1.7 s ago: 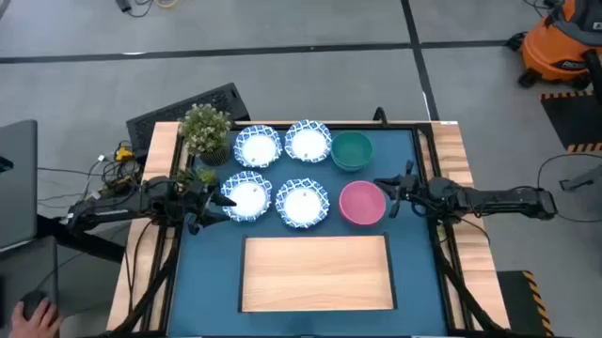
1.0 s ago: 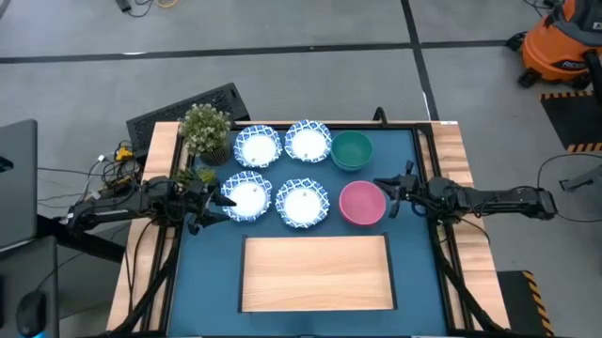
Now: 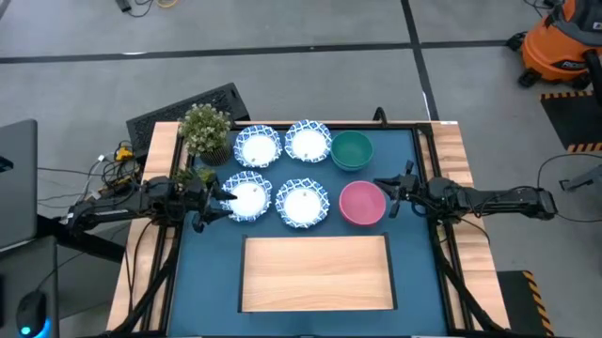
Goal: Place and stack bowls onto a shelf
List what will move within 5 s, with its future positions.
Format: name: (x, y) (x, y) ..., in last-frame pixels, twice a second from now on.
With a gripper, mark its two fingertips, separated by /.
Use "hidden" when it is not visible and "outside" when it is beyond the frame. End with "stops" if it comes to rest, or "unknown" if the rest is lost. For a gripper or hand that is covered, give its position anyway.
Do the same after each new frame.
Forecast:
blue patterned paper bowl: (308, 141) (308, 141) (308, 141) (308, 141) (308, 141) (308, 141) (308, 141) (306, 141) (304, 136) (303, 117) (313, 140)
robot's left gripper: (237, 199)/(233, 212) (232, 174)/(234, 181) (217, 154)/(213, 157) (208, 144)/(204, 148) (213, 148)/(209, 151) (216, 151)/(214, 154) (220, 155)/(219, 158) stops
robot's right gripper: (374, 181)/(374, 179) (373, 181)/(374, 179) (395, 155)/(394, 155) (406, 126)/(406, 125) (326, 117)/(334, 106) (299, 154)/(303, 141) (302, 168)/(304, 157) (309, 161)/(310, 159) (305, 152)/(305, 151) (296, 124)/(297, 123) (325, 162)/(325, 161)

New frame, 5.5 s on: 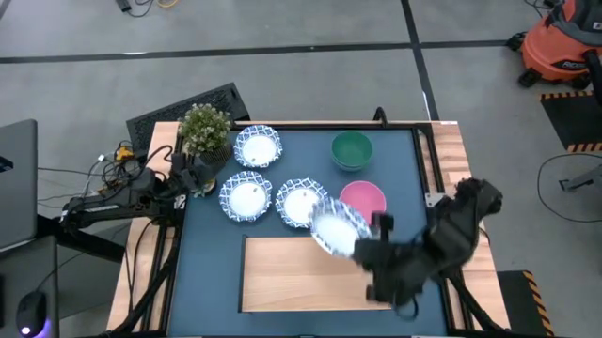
blue patterned paper bowl: (340, 228) (332, 260) (343, 271) (352, 270) (358, 269) (358, 274) stops
robot's left gripper: (226, 165)/(224, 166) (229, 173)/(226, 174) (229, 173)/(227, 175) (229, 173)/(227, 175) (229, 173)/(227, 175) (231, 179)/(228, 183) (226, 174)/(230, 184) (231, 199)/(231, 213) (237, 208)/(237, 222) (237, 209)/(238, 222) (239, 215)/(239, 216)
robot's right gripper: (353, 257)/(353, 256) (347, 286)/(348, 286) (358, 298)/(358, 297) (363, 298)/(364, 291) (362, 310)/(364, 297) (335, 252)/(338, 241) (320, 201)/(323, 190) (323, 195)/(324, 185) stops

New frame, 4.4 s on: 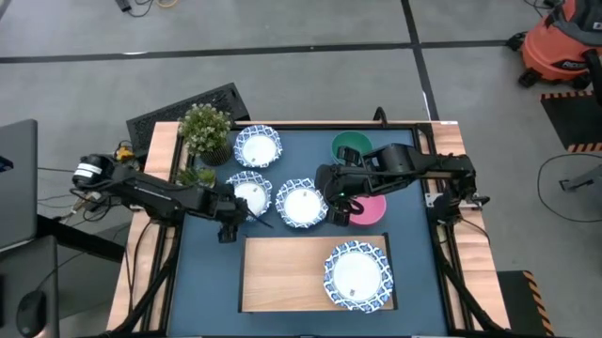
blue patterned paper bowl: (246, 196) (245, 195) (248, 197) (258, 204) (260, 217) (264, 217) (267, 218) (269, 217) (272, 217) (275, 215) (282, 210)
robot's left gripper: (238, 209)/(239, 223) (238, 215)/(239, 216) (244, 210)/(244, 211) (243, 224)/(243, 224) (241, 229)/(241, 229) (245, 230)/(245, 231) (250, 228)/(250, 228) (251, 227)/(251, 228) (254, 228)/(254, 228) (257, 227)/(257, 228) (261, 218)/(258, 223)
robot's right gripper: (323, 195)/(324, 184) (323, 195)/(325, 184) (322, 195)/(324, 184) (307, 203)/(306, 192) (294, 215)/(290, 203) (286, 212)/(280, 193) (291, 220)/(283, 202) (291, 229)/(283, 212) (292, 225)/(287, 214) (294, 224)/(291, 218) (297, 222)/(297, 221)

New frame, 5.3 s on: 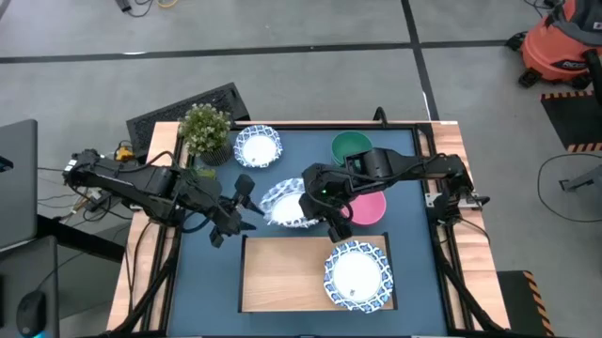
blue patterned paper bowl: (291, 203) (326, 197) (353, 239) (359, 259) (362, 269) (362, 272) stops
robot's left gripper: (264, 215)/(257, 227) (266, 191)/(264, 209) (264, 180)/(265, 199) (264, 180)/(265, 199) (264, 181)/(265, 200) (264, 181)/(265, 200) (264, 182)/(265, 201) (253, 157)/(259, 172) (251, 158)/(251, 172) stops
robot's right gripper: (308, 218)/(308, 218) (338, 224)/(338, 224) (363, 267)/(363, 267) (368, 284)/(368, 284) (372, 295)/(372, 295) (370, 297)/(369, 284) (366, 303)/(362, 282) (357, 293)/(356, 271) (352, 286)/(352, 264) (348, 280)/(350, 259) (345, 274)/(347, 253)

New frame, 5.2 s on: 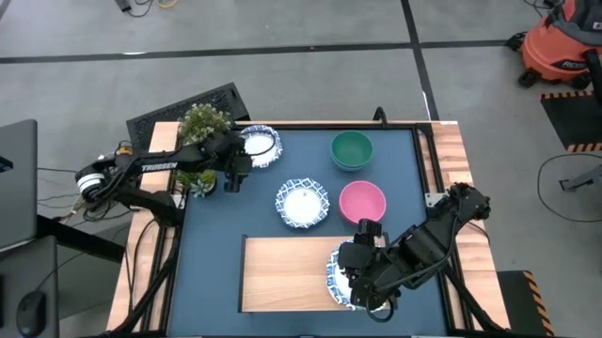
blue patterned paper bowl: (258, 146) (261, 152) (257, 149) (251, 151) (260, 188) (263, 219) (269, 223) (269, 223) (270, 223) (270, 224) (276, 220)
robot's left gripper: (250, 162)/(249, 174) (248, 160)/(248, 169) (246, 168)/(246, 168) (241, 166)/(241, 166) (243, 203)/(243, 203) (246, 230)/(246, 230) (252, 236)/(252, 236) (253, 236)/(253, 236) (253, 235)/(253, 235) (253, 235)/(253, 235) (258, 225)/(255, 232)
robot's right gripper: (343, 272)/(346, 251) (342, 269)/(345, 249) (338, 267)/(341, 246) (334, 258)/(336, 238) (332, 236)/(331, 215) (311, 228)/(306, 203) (303, 226)/(299, 203) (314, 217)/(310, 192) (301, 217)/(296, 195) (301, 208)/(301, 208) (302, 205)/(302, 205)

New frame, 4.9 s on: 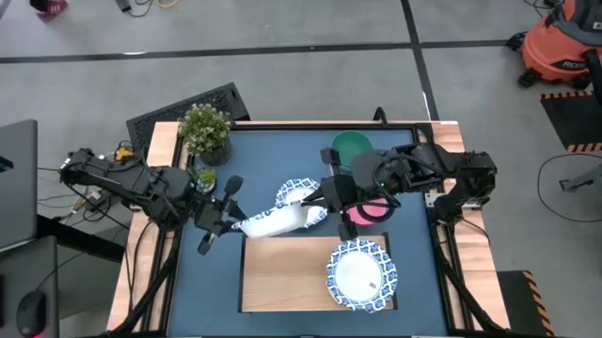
blue patterned paper bowl: (271, 221) (294, 216) (340, 218) (350, 269) (350, 243) (357, 252) (364, 260) (369, 264) (362, 269) stops
robot's left gripper: (257, 227)/(256, 230) (260, 220)/(252, 239) (263, 188)/(263, 208) (261, 181)/(263, 200) (261, 181)/(262, 200) (257, 181)/(259, 199) (257, 180)/(259, 196) (257, 180)/(259, 195) (257, 180)/(259, 195) (258, 173)/(262, 186) (276, 172)/(281, 180)
robot's right gripper: (301, 204)/(301, 204) (331, 203)/(331, 203) (370, 226)/(370, 226) (377, 278)/(377, 278) (386, 252)/(386, 252) (384, 258)/(384, 258) (392, 271)/(392, 271) (397, 279)/(395, 273) (402, 290)/(395, 269) (384, 270)/(382, 249) (364, 243)/(368, 224)

